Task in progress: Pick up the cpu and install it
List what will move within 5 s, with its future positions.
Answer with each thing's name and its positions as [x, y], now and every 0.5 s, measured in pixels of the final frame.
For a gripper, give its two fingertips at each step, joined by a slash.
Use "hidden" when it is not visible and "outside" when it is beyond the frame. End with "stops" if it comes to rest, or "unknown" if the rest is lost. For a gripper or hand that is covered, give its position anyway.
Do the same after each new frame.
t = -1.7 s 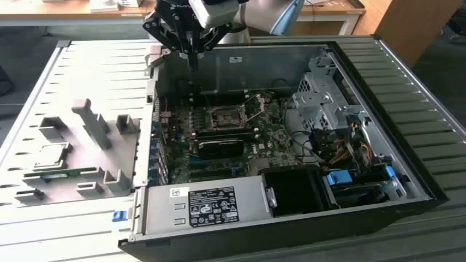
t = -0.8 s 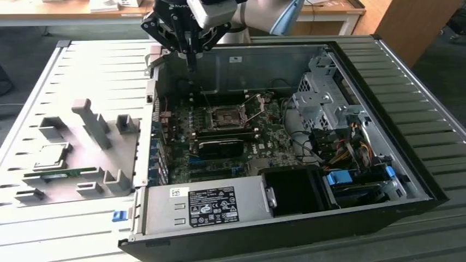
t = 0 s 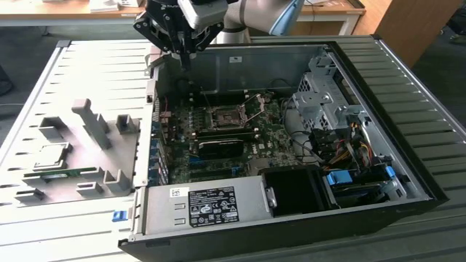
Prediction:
gripper: [187, 76]/[187, 76] [184, 77]/[184, 77] [181, 77]/[181, 77] [179, 77]/[178, 77] [176, 78]/[176, 78] [174, 78]/[173, 78] [171, 78]/[171, 79] [169, 79]/[169, 79] [167, 79]/[167, 79] [165, 80]/[164, 80] [163, 80]/[162, 80]

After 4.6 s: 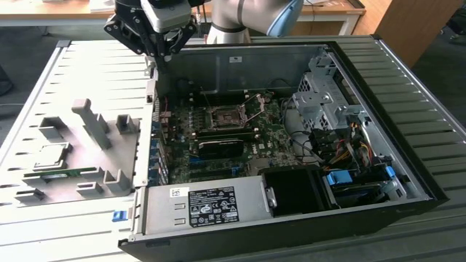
gripper: [164, 80]/[164, 80] [162, 80]/[162, 80] [160, 80]/[159, 80] [158, 81]/[157, 81] [156, 81]/[155, 81] [154, 81]/[153, 81] [152, 82]/[151, 82] [150, 82]/[149, 82] [147, 83]/[147, 83] [145, 83]/[145, 83] [143, 83]/[143, 83]

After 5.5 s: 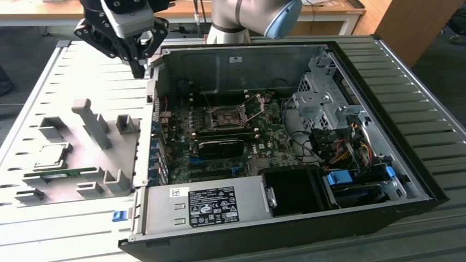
gripper: [141, 84]/[141, 84] [139, 84]/[139, 84] [137, 85]/[137, 85] [135, 85]/[135, 85] [134, 86]/[133, 86] [132, 86]/[132, 86] [130, 87]/[130, 87] [128, 87]/[128, 87] [126, 88]/[126, 88] stops

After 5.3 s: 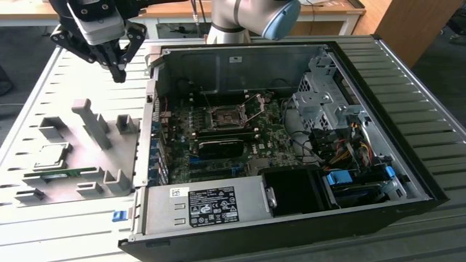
gripper: [122, 89]/[121, 89] [120, 89]/[120, 89] [119, 90]/[118, 90] [117, 90]/[117, 90] [116, 91]/[115, 91] [114, 91]/[114, 91] [113, 91]/[112, 91] [111, 92]/[111, 92] [109, 92]/[109, 92] stops

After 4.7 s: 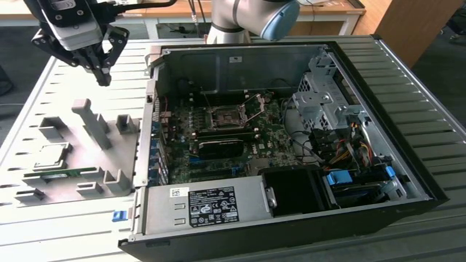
gripper: [107, 93]/[107, 93] [106, 93]/[105, 93] [104, 94]/[104, 94] [102, 94]/[102, 94] [101, 94]/[100, 94] [99, 95]/[99, 95] [97, 95]/[96, 95] [95, 96]/[94, 96] [92, 96]/[92, 96] [90, 97]/[90, 97] [88, 97]/[87, 97]

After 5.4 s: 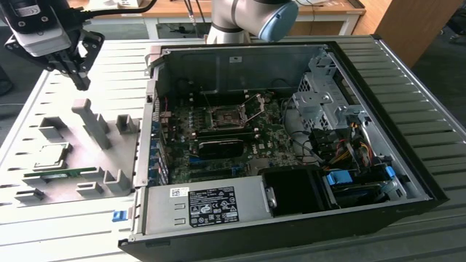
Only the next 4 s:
gripper: [86, 98]/[86, 98] [85, 98]/[84, 98] [83, 98]/[83, 98] [81, 99]/[81, 99] [80, 99]/[79, 99] [78, 100]/[78, 100] [76, 100]/[76, 100] stops

